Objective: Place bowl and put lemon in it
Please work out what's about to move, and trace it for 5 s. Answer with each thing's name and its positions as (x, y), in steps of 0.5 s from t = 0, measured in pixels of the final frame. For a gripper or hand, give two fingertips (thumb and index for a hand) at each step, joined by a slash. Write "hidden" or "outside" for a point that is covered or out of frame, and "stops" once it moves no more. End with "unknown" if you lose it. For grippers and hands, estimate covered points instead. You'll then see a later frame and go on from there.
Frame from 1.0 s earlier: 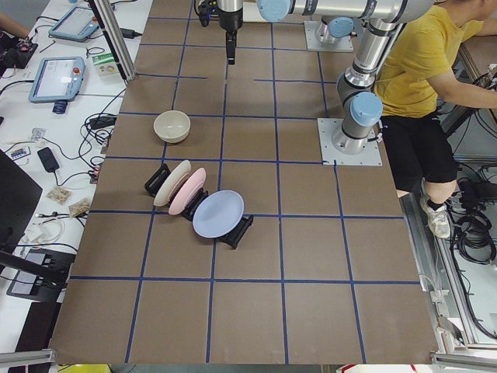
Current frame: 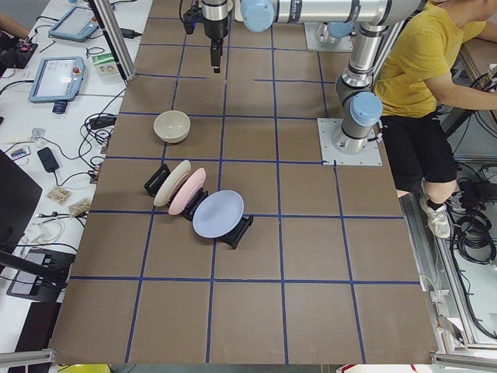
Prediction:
cream bowl: (172, 126) (172, 126) (172, 126) (172, 126) (172, 126) (172, 124) (183, 107) (197, 86) (207, 77) (215, 75) (223, 73)
left gripper: (217, 73)/(216, 68) (180, 111)/(178, 105) (164, 134)/(168, 120) (164, 141)/(168, 130) (167, 145)/(169, 139) (168, 141)/(169, 138) (180, 123)/(181, 119) (195, 100)/(196, 97) (204, 90)/(205, 87) (211, 85)/(211, 82) (217, 81)/(218, 78)

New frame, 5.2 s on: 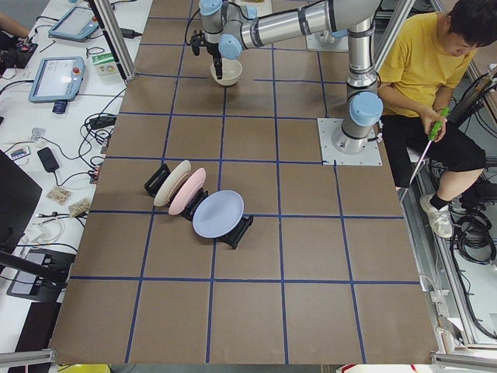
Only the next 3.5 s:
yellow lemon: hidden hidden (225, 60) (227, 67) (228, 71) stops
left gripper: (219, 79)/(220, 76) (219, 73)/(220, 69) (220, 68)/(221, 63) (220, 68)/(221, 63) (221, 67)/(222, 62) (224, 65)/(225, 60) (227, 63)/(228, 59) (228, 61)/(229, 58)
right gripper: outside outside (222, 64)/(223, 56) (226, 70)/(225, 62) (228, 74)/(227, 64) outside outside outside
hand on the left: (445, 120)/(437, 138) (441, 117)/(432, 133) (437, 115)/(426, 128) stops
hand on the right: (433, 131)/(435, 141) (452, 97)/(456, 100) (468, 66)/(474, 62) (470, 64)/(469, 59) stops

